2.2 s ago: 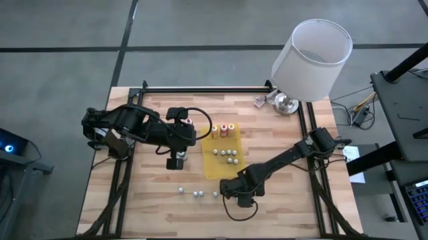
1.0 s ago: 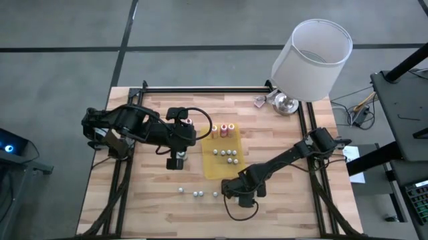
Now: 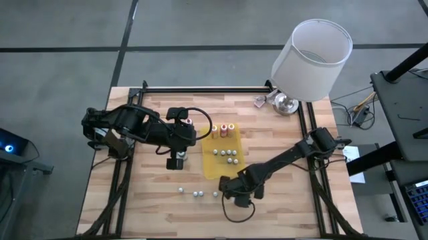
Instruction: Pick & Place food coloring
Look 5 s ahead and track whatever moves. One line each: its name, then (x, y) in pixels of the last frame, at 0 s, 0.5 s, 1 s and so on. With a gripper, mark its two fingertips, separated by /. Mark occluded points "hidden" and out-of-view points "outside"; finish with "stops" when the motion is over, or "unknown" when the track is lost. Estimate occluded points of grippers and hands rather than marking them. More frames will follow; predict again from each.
small blue food coloring bottle: (236, 199) hidden hidden hidden (240, 142) (242, 133) (237, 137) (235, 139) (233, 139) stops
robot's left gripper: (195, 142)/(195, 142) (195, 143)/(195, 143) (195, 142)/(195, 142) (202, 128)/(202, 128) (213, 122)/(214, 130) (225, 123)/(225, 132) (232, 132)/(231, 142) (233, 135)/(233, 145) (233, 132)/(232, 142) (230, 132)/(230, 141) (229, 134)/(229, 143)
robot's right gripper: (238, 193)/(235, 193) (229, 191)/(226, 189) (229, 185)/(227, 182) (237, 172)/(236, 168) (246, 146)/(246, 142) (247, 137)/(247, 133) (243, 140)/(242, 136) (239, 142)/(238, 138) (239, 143)/(238, 139) stops

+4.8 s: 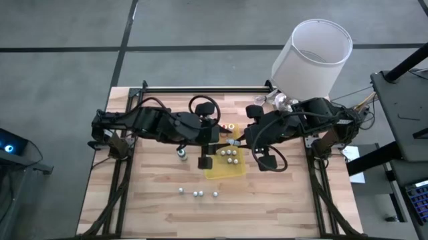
small blue food coloring bottle: (233, 142) (233, 142) (232, 142) (232, 142) (232, 141) (233, 141) (230, 141) (226, 142) (223, 143) (225, 148) hidden
robot's left gripper: (229, 132)/(229, 141) (229, 136)/(229, 145) (229, 135)/(229, 143) (230, 137)/(230, 141) (230, 138)/(230, 140) (231, 138)/(231, 140) (229, 135)/(229, 138) (222, 132)/(222, 134) (221, 142)/(221, 144) (225, 144)/(225, 146) (225, 155)/(225, 157)
robot's right gripper: (239, 146)/(239, 142) (238, 145)/(237, 142) (238, 145)/(237, 142) (238, 145)/(237, 141) (238, 145)/(237, 141) (238, 148)/(236, 139) (247, 144)/(246, 131) (270, 126)/(269, 115) (275, 116)/(276, 108) (277, 117)/(278, 110) (278, 117)/(279, 112)

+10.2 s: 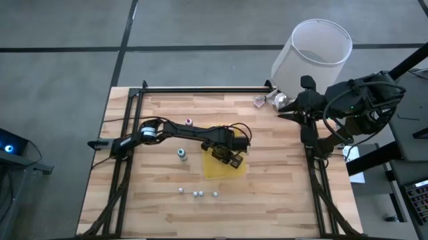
robot's left gripper: (225, 159)/(226, 159) (225, 159)/(227, 160) (225, 159)/(227, 161) (225, 161)/(228, 163) (227, 159)/(230, 161) (222, 159)/(225, 161) (221, 156)/(224, 159) (218, 163)/(220, 167) (207, 174)/(208, 178) (196, 179)/(196, 184) (185, 177)/(186, 181)
robot's right gripper: (278, 116)/(279, 112) (278, 116)/(279, 112) (278, 116)/(278, 112) (278, 116)/(279, 112) (278, 116)/(278, 112) (278, 116)/(278, 112) (278, 116)/(278, 113) (278, 116)/(278, 113) (277, 117)/(277, 114) (275, 119)/(275, 116) (270, 124)/(271, 121)

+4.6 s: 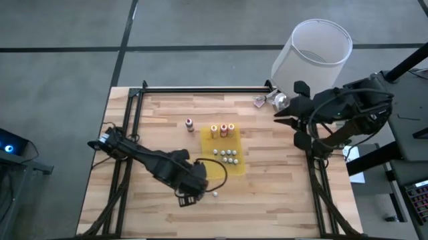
robot's left gripper: (192, 178)/(193, 183) (183, 175)/(184, 179) (182, 182)/(183, 187) (182, 179)/(183, 188) (186, 159)/(189, 167) (183, 141)/(186, 148) (179, 146)/(181, 153) (182, 147)/(184, 154) (183, 149)/(185, 156) stops
robot's right gripper: (275, 120)/(275, 117) (269, 125)/(270, 120) (269, 127)/(269, 119) stops

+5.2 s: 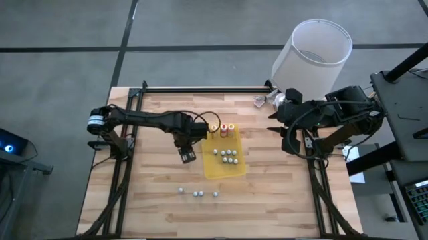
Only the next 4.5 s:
robot's left gripper: (187, 147)/(189, 151) (193, 136)/(194, 140) (201, 126)/(202, 130) (205, 125)/(206, 128) (205, 124)/(206, 128) (206, 126)/(207, 130) (207, 127)/(208, 131) (207, 126)/(208, 132) (206, 124)/(207, 131) (206, 117)/(208, 124)

